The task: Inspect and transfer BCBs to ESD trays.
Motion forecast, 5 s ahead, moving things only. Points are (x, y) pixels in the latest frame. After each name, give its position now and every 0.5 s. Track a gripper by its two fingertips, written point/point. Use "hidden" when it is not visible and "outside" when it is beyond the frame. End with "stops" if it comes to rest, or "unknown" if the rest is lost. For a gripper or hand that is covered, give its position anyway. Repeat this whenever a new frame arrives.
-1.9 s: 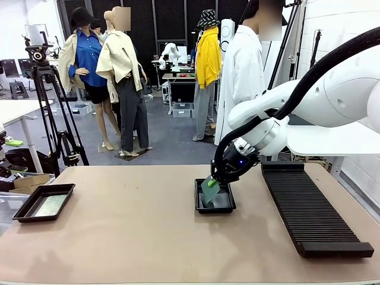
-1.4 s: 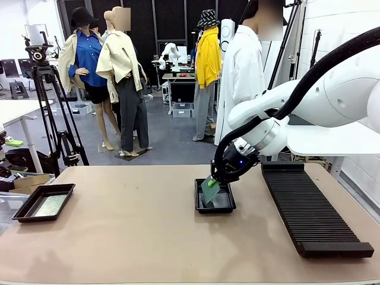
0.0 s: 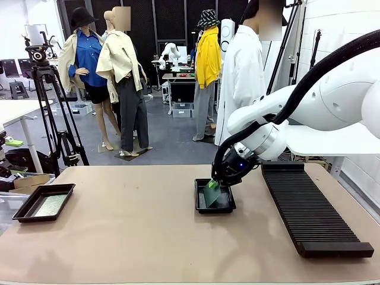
robot's left gripper: (22, 147)/(26, 171) (22, 147)/(26, 171) (22, 147)/(26, 171) (22, 147)/(26, 171) (22, 147)/(26, 171) (22, 147)/(26, 171) (32, 143)/(34, 167) (68, 137)/(63, 160) (106, 137)/(94, 158) (142, 144)/(124, 160) (166, 155)/(145, 168)
robot's right gripper: (214, 189)/(211, 186) (222, 186)/(207, 179) (229, 183)/(209, 173) (230, 184)/(209, 174) (230, 183)/(209, 174) (230, 183)/(209, 174) (235, 176)/(214, 166) (250, 170)/(233, 156) (272, 169)/(259, 150) (288, 171)/(279, 149) (301, 173)/(298, 149)

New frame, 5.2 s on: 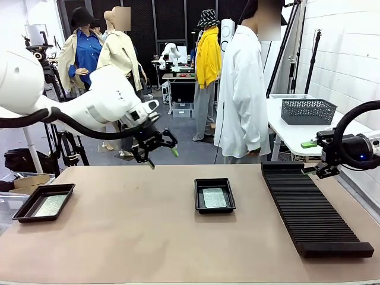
robot's left gripper: (177, 156)/(155, 167) (190, 173)/(168, 181) (201, 184)/(179, 191) (207, 184)/(186, 192) (211, 185)/(190, 193) (211, 187)/(193, 195) (207, 190)/(197, 194) (201, 193)/(200, 193) stops

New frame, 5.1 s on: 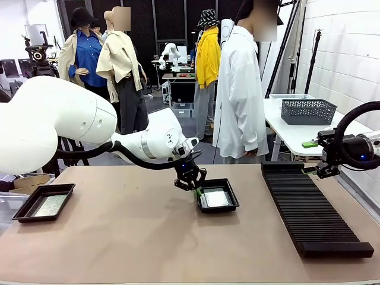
green circuit board: (216, 198) (203, 198) (186, 201) (165, 202) (148, 203) (130, 204) (119, 201) (109, 199) (105, 198) stops
black plastic tray: (216, 196) (203, 196) (184, 199) (161, 199) (142, 201) (124, 201) (113, 200) (103, 197) (98, 197) stops
robot's left gripper: (200, 194)/(200, 195) (187, 193)/(186, 194) (170, 196)/(169, 196) (148, 195)/(148, 195) (130, 196)/(129, 196) (113, 197)/(112, 197) (97, 197)/(97, 197) (89, 195)/(89, 195) (84, 195)/(84, 195) (85, 196)/(84, 196) (91, 192)/(80, 196)

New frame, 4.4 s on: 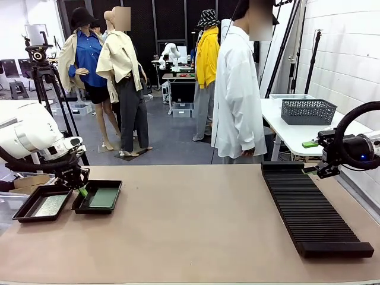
robot's left gripper: (84, 195)/(84, 196) (89, 193)/(80, 197) (96, 180)/(78, 187) (98, 178)/(75, 187) (98, 178)/(76, 186) (98, 178)/(76, 186) (99, 177)/(78, 185) (85, 155)/(69, 170) (46, 141)/(36, 162) (28, 140)/(27, 164) (29, 145)/(30, 169)

